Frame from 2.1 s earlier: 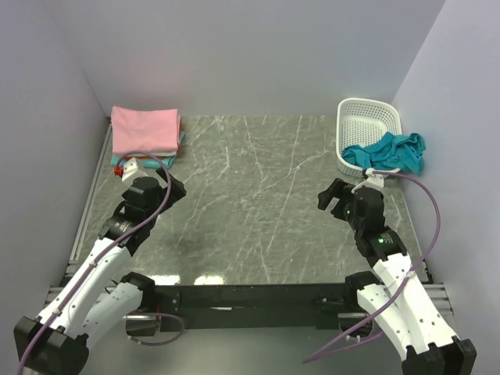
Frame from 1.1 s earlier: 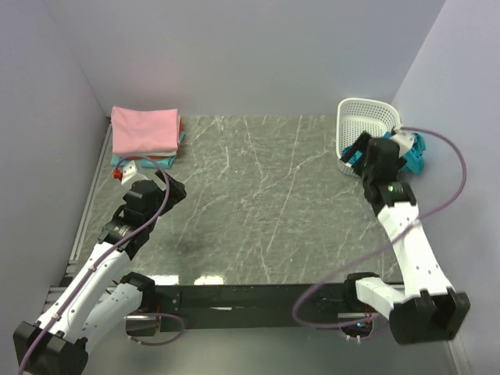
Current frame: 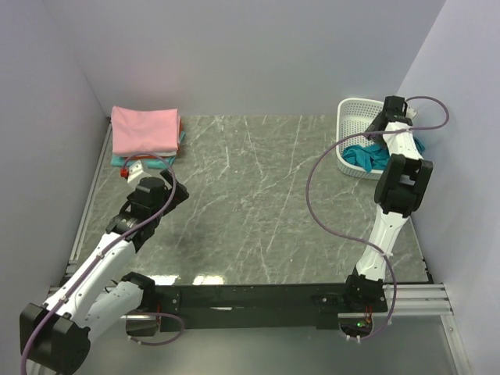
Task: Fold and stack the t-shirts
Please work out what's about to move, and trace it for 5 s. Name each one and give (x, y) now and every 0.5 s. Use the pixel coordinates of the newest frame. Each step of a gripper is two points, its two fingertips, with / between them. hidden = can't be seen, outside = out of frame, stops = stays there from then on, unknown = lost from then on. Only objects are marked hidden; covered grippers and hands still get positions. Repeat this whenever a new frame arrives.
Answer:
teal t-shirt: (387, 154) (383, 153) (373, 147) (338, 127) (278, 142) (257, 188) (266, 200) stops
robot's left gripper: (162, 203)/(184, 187) (161, 203)/(183, 188) (161, 203)/(182, 187) (161, 201)/(182, 185) (161, 204)/(182, 188) (165, 209)/(185, 193) (166, 213)/(187, 196) (165, 217)/(185, 199) (165, 217)/(185, 200) (165, 217)/(185, 199) (169, 215)/(189, 198)
robot's right gripper: (371, 140)/(388, 152) (374, 149)/(374, 149) (381, 102)/(381, 102) (340, 64)/(340, 64) (289, 65)/(289, 65) (319, 173)/(326, 178) (288, 183)/(307, 185) (241, 246)/(257, 239) (243, 236)/(250, 234) (253, 226)/(253, 226) (294, 201)/(294, 201)

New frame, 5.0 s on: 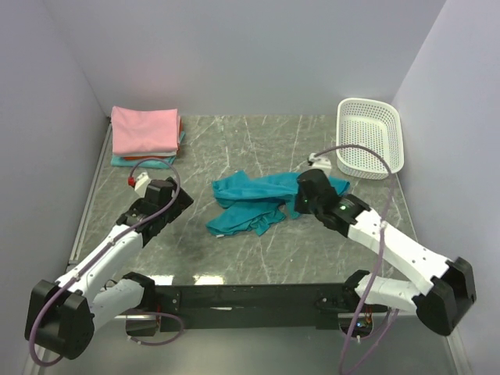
teal t-shirt: (264, 201) (268, 202) (269, 202) (270, 202) (262, 185) (254, 182) (251, 205) (242, 214) (237, 225) stops
robot's left gripper: (170, 215)/(189, 198) (190, 205)/(210, 191) (215, 183)/(232, 173) (229, 184)/(229, 184) (192, 137)/(192, 137) (134, 115)/(134, 115) (109, 107)/(109, 107) (197, 141)/(207, 139) (188, 155)/(213, 148) (178, 187)/(202, 177) (187, 192)/(209, 182)
robot's right gripper: (297, 200)/(297, 200) (320, 198)/(320, 198) (321, 203)/(321, 203) (324, 202)/(324, 202) (347, 162)/(347, 162) (368, 142)/(368, 142) (383, 162)/(383, 162) (322, 157)/(323, 157) (312, 156)/(333, 161) (283, 198)/(305, 200) (287, 196)/(307, 200)

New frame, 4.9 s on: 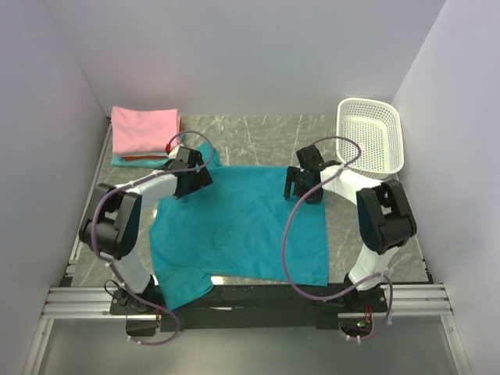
teal t-shirt: (237, 225) (242, 206) (250, 186) (249, 184) (249, 184) (249, 184) (249, 184) (249, 184) (249, 184) (249, 183) (250, 179)
robot's left gripper: (185, 193)/(208, 183) (198, 173)/(219, 162) (204, 159)/(223, 148) (197, 165)/(218, 153) (186, 245)/(210, 232) (190, 262)/(204, 253) (200, 254)/(200, 254) (199, 254)/(199, 254) (200, 252)/(200, 252) (202, 243)/(202, 243) (210, 210)/(210, 210)
robot's right gripper: (286, 198)/(307, 202) (289, 177)/(308, 181) (293, 151)/(311, 156) (293, 144)/(314, 149) (299, 178)/(322, 185) (303, 179)/(326, 186) (318, 194)/(340, 206) (325, 225)/(340, 239) (322, 224)/(324, 226) (324, 223)/(325, 224) (322, 205)/(323, 206)

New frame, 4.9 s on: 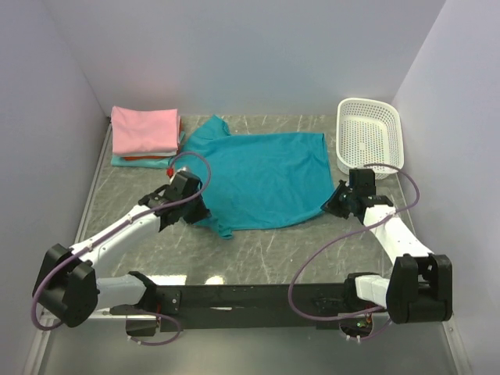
teal t-shirt: (250, 180) (251, 173) (252, 169) (252, 167) (252, 166) (252, 167) (251, 181) (248, 209) (244, 217) stops
robot's left gripper: (209, 214)/(209, 214) (207, 191)/(207, 191) (206, 172)/(206, 172) (205, 161)/(205, 161) (190, 162)/(212, 151) (200, 180)/(220, 168) (199, 192)/(218, 179) (188, 234)/(208, 218) (180, 207)/(202, 190) (186, 155)/(205, 143) (188, 162)/(200, 156)
robot's right gripper: (322, 207)/(323, 207) (322, 193)/(323, 193) (323, 185)/(323, 185) (324, 175)/(325, 176) (317, 167)/(336, 175) (292, 182)/(312, 187) (292, 196)/(312, 202) (293, 226)/(314, 232) (294, 190)/(318, 196) (305, 177)/(329, 185) (308, 182)/(331, 191)

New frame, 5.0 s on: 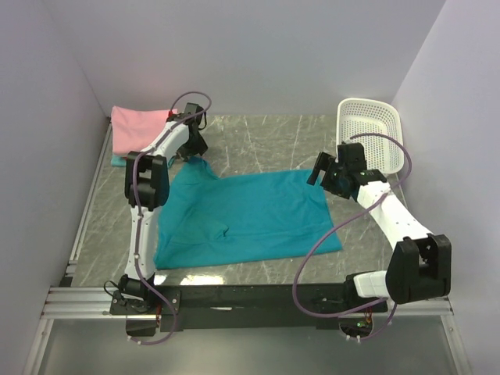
teal t-shirt: (244, 217) (244, 217) (244, 217) (244, 218) (244, 218) (245, 218) (245, 219) (247, 222) (249, 227) (248, 230) (246, 231)
robot's left gripper: (188, 162)/(201, 156) (194, 160)/(194, 160) (194, 162)/(194, 162) (192, 167)/(192, 167) (193, 172)/(193, 172) (192, 174)/(192, 174) (189, 178)/(189, 178) (186, 193)/(186, 193) (180, 208)/(180, 208) (178, 223)/(178, 223) (172, 243)/(194, 225)
robot's right gripper: (309, 181)/(331, 191) (307, 182)/(330, 192) (303, 162)/(326, 171) (304, 162)/(323, 169) (303, 165)/(320, 170) (310, 167)/(313, 167) (313, 167)/(313, 167) (318, 171)/(318, 171) (325, 177)/(325, 177) (328, 193)/(328, 193) (313, 200)/(336, 206)

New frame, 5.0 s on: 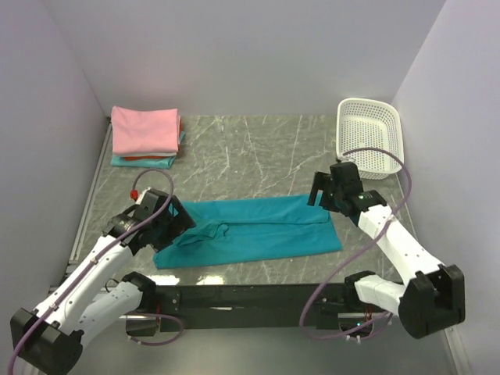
teal t-shirt: (246, 231) (246, 231) (246, 231) (246, 231) (246, 230) (245, 231) (244, 231) (247, 224) (253, 210) (257, 209) (258, 210)
robot's left gripper: (172, 241)/(194, 224) (177, 216)/(198, 199) (181, 214)/(200, 198) (182, 214)/(201, 197) (181, 214)/(200, 197) (177, 216)/(196, 200) (184, 217)/(205, 202) (199, 223)/(218, 208) (231, 160)/(250, 149) (254, 161)/(274, 153) (253, 155)/(273, 146)
robot's right gripper: (309, 199)/(332, 205) (219, 231)/(229, 222) (207, 235)/(214, 227) (211, 234)/(212, 233) (217, 233)/(217, 233) (228, 245)/(239, 234) (269, 198)/(292, 197) (275, 206)/(296, 210) (259, 254)/(278, 250) (249, 271)/(268, 263) (258, 248)/(280, 242)

